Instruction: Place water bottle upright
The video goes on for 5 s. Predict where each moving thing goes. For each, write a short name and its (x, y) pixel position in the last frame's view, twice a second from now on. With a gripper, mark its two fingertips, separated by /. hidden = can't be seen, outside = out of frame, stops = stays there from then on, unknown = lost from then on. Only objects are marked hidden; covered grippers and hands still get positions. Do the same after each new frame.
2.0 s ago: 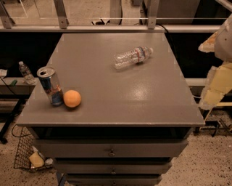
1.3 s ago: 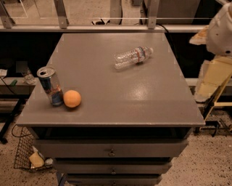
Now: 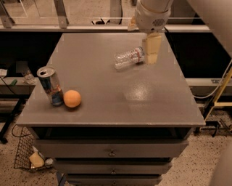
clear plastic water bottle: (133, 58) (133, 58) (133, 58) (133, 58) (133, 58) (133, 58) (133, 58) (134, 57) (137, 52) (150, 44) (157, 46)
robot gripper with yellow fingers: (151, 66)/(129, 29) (140, 64)/(120, 30) (141, 64)/(121, 31) (144, 66)/(125, 33) (144, 67)/(127, 36) (141, 68)/(128, 41) (136, 65)/(130, 51) (136, 63)/(131, 49) (139, 56)/(134, 44) (150, 51)/(145, 38) (157, 55)/(152, 40)

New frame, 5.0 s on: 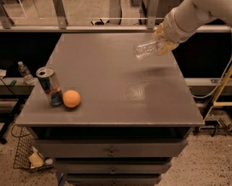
clear plastic water bottle: (157, 46) (157, 48) (160, 49) (165, 49) (170, 49) (186, 39) (202, 30) (196, 29) (197, 28) (192, 27) (188, 29)
robot gripper with yellow fingers: (157, 55)/(152, 40) (156, 58)/(152, 42) (157, 56)/(155, 45) (159, 51)/(161, 49) (162, 45)/(166, 52) (176, 38)/(182, 42) (191, 31)/(199, 32) (184, 31)/(193, 31) (185, 29)/(194, 29) (180, 29)/(190, 29) (176, 32)/(188, 30)

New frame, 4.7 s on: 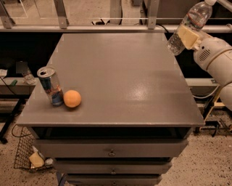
clear plastic water bottle: (190, 28) (186, 30) (181, 34) (174, 40) (168, 46) (162, 52) (157, 57) (152, 63) (149, 66) (147, 67) (146, 68)
robot gripper with yellow fingers: (178, 30)/(189, 29) (175, 33)/(187, 31) (170, 41)/(183, 35) (165, 48)/(178, 41) (160, 55)/(172, 46) (155, 61)/(166, 51) (151, 65)/(161, 55) (146, 71)/(156, 60) (144, 74)/(153, 63) (142, 75)/(152, 63) (140, 75)/(151, 63)

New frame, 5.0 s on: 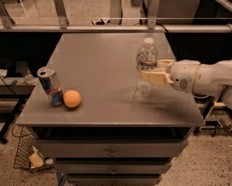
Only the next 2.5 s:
robot gripper with yellow fingers: (140, 75)/(151, 63) (136, 82)/(158, 56) (135, 85)/(161, 54) (139, 88)/(165, 57) (150, 94)/(177, 65) (158, 98)/(185, 70)

